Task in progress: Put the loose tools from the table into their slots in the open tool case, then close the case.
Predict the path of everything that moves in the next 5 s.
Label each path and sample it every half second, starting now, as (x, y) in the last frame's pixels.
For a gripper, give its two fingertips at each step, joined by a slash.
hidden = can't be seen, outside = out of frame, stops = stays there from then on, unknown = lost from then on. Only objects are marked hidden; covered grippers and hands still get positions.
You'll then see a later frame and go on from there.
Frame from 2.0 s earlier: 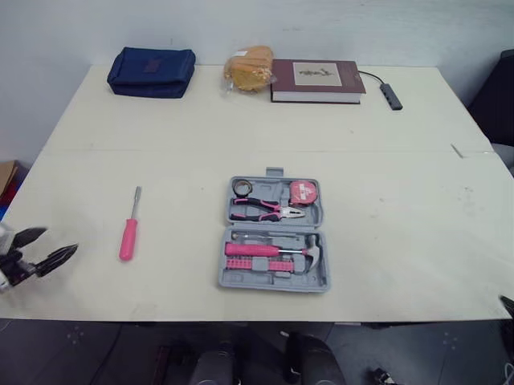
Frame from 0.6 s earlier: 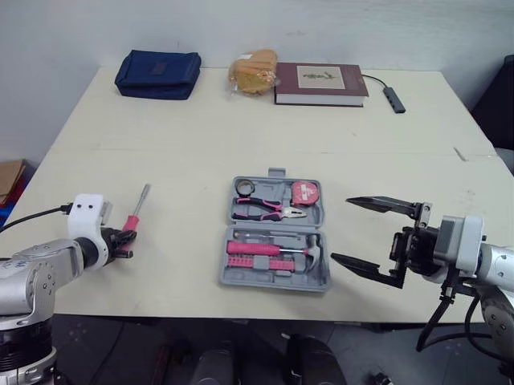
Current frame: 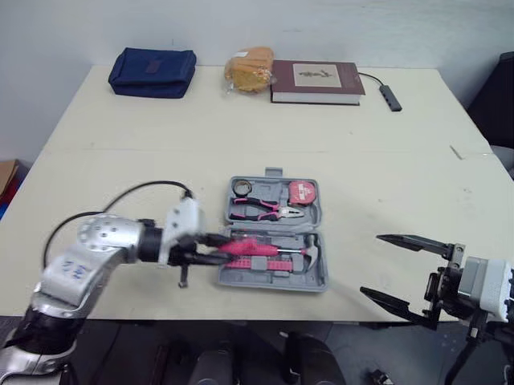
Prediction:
pink-handled screwdriver: (241, 245) (275, 265) (270, 267) (271, 272) (272, 275) (272, 275) (272, 275) (271, 276) (270, 277) (267, 284) (265, 288)
gray plastic tool case: (274, 234) (274, 234) (274, 234) (274, 234) (274, 234) (274, 234) (274, 234) (273, 234) (271, 235) (270, 241) (269, 244)
left gripper: (234, 239)/(237, 257) (255, 256)/(255, 273) (251, 259)/(252, 275) (266, 254)/(263, 283) (270, 259)/(267, 276) (269, 266)/(266, 270) (272, 268)/(269, 272) (257, 253)/(253, 258) (238, 234)/(232, 241) (221, 228)/(220, 236) (213, 217)/(223, 227)
right gripper: (376, 237)/(360, 289) (378, 242)/(358, 294) (379, 239)/(358, 290) (379, 239)/(357, 289) (378, 241)/(355, 290) (385, 241)/(358, 283) (399, 239)/(366, 269) (369, 234)/(348, 253) (327, 228)/(324, 235) (317, 236)/(318, 239) (326, 230)/(315, 236)

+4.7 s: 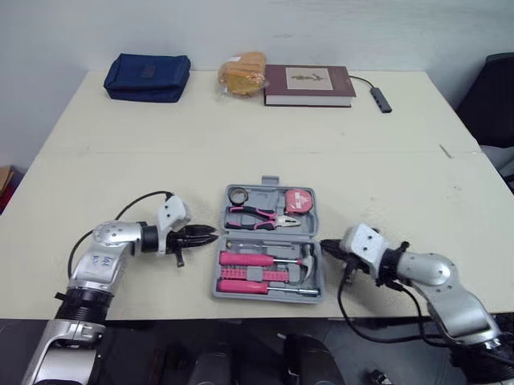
pink-handled screwdriver: (265, 288) (265, 288) (265, 288) (263, 286) (261, 282) (265, 269) (270, 265) hidden hidden hidden hidden
gray plastic tool case: (269, 244) (269, 244) (269, 244) (268, 243) (268, 238) (275, 226) (281, 232) (280, 250) (278, 251) (283, 245) (282, 235)
left gripper: (217, 229)/(218, 237) (211, 210)/(225, 222) (209, 197)/(232, 212) (214, 199)/(236, 210) (223, 201)/(234, 208) (233, 191)/(235, 197) (223, 192)/(230, 208) (187, 200)/(202, 227) (220, 199)/(224, 208) (245, 211)/(245, 215) (242, 222)/(241, 226)
right gripper: (320, 241)/(320, 245) (328, 225)/(312, 231) (336, 214)/(309, 222) (335, 214)/(311, 218) (320, 211)/(309, 215) (320, 203)/(316, 207) (336, 211)/(328, 220) (359, 238)/(346, 256) (338, 285)/(333, 294) (318, 274)/(316, 278) (316, 240)/(315, 244)

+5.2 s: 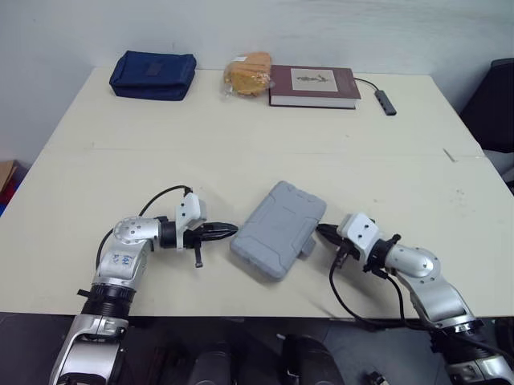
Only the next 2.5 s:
left gripper: (238, 227)/(238, 230) (281, 210)/(281, 214) (304, 224)/(304, 227) (270, 210)/(272, 223) (236, 197)/(240, 220) (215, 188)/(221, 217)
right gripper: (317, 225)/(316, 229) (331, 241)/(329, 244) (312, 240)/(312, 243) (330, 240)/(326, 254) (348, 240)/(341, 266) (359, 240)/(350, 273)

